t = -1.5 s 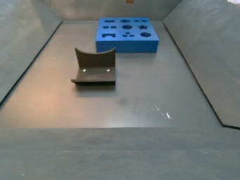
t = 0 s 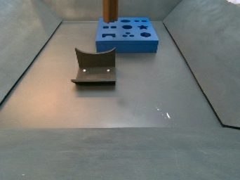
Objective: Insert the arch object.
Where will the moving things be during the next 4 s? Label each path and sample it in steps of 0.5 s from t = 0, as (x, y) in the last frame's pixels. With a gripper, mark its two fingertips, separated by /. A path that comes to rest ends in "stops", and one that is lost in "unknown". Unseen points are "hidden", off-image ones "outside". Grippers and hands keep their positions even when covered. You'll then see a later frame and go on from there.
brown arch peg: (111, 10) (109, 13) (108, 15) (108, 16) (108, 16) (109, 17) (109, 20) (110, 24) (111, 26)
robot gripper: outside outside outside outside (108, 0)/(108, 0) (108, 1)/(108, 1) (109, 6)/(109, 3) (109, 14)/(109, 11) (111, 18)/(111, 15)

